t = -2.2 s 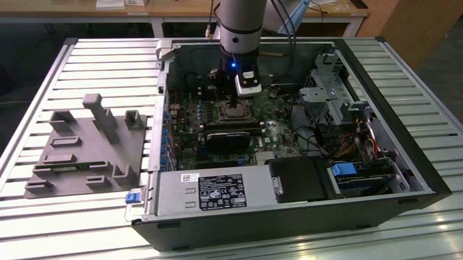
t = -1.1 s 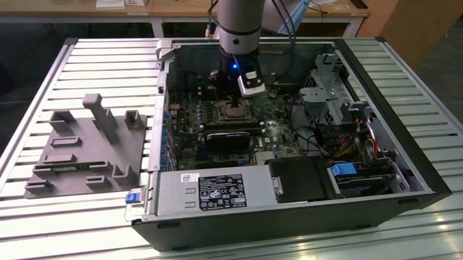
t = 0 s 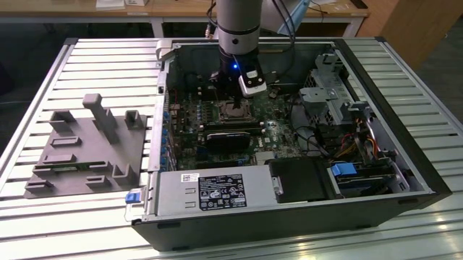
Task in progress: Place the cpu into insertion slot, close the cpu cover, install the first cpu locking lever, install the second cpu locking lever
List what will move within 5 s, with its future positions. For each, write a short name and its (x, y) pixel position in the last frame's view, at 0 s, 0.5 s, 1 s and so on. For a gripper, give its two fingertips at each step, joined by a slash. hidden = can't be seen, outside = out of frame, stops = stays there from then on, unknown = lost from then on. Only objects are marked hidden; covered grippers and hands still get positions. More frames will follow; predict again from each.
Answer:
gripper: (237, 108)/(237, 108) (237, 107)/(237, 107) (238, 106)/(238, 106) (238, 105)/(238, 105) (238, 105)/(238, 105) (238, 105)/(238, 105) (238, 105)/(238, 105) (238, 103)/(238, 103) (238, 101)/(238, 101) stops

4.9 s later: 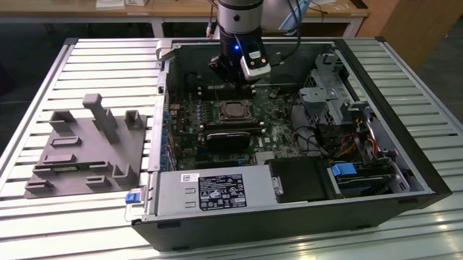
gripper: (239, 97)/(239, 97) (239, 97)/(239, 97) (236, 97)/(236, 97) (232, 97)/(232, 97) (229, 97)/(229, 97) (226, 97)/(226, 97) (223, 97)/(223, 97) (223, 97)/(223, 97) (218, 98)/(218, 98) stops

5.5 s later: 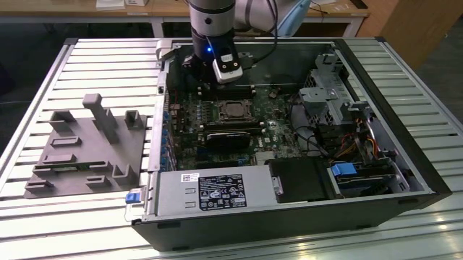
gripper: (215, 96)/(215, 96) (214, 95)/(214, 95) (212, 94)/(212, 94) (210, 92)/(210, 92) (208, 89)/(208, 89) (207, 85)/(207, 85) (207, 84)/(207, 84) (210, 84)/(210, 84) (213, 84)/(213, 84) (215, 84)/(215, 84) (218, 84)/(218, 84)

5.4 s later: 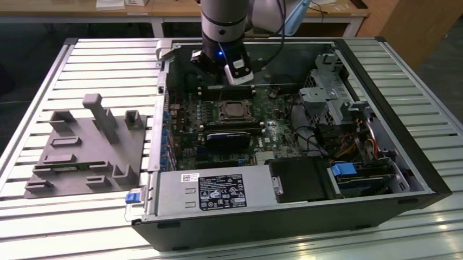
gripper: (220, 84)/(220, 84) (223, 84)/(223, 84) (224, 84)/(224, 84) (225, 84)/(225, 84) (228, 84)/(228, 84) (231, 84)/(231, 84) (232, 83)/(232, 83) (233, 85)/(233, 85) (233, 86)/(233, 86) (235, 86)/(235, 86) (237, 87)/(237, 87)

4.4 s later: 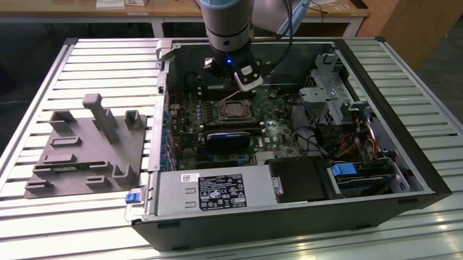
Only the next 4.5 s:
gripper: (235, 86)/(235, 86) (237, 87)/(237, 87) (238, 88)/(238, 88) (240, 90)/(240, 90) (241, 91)/(241, 91) stops

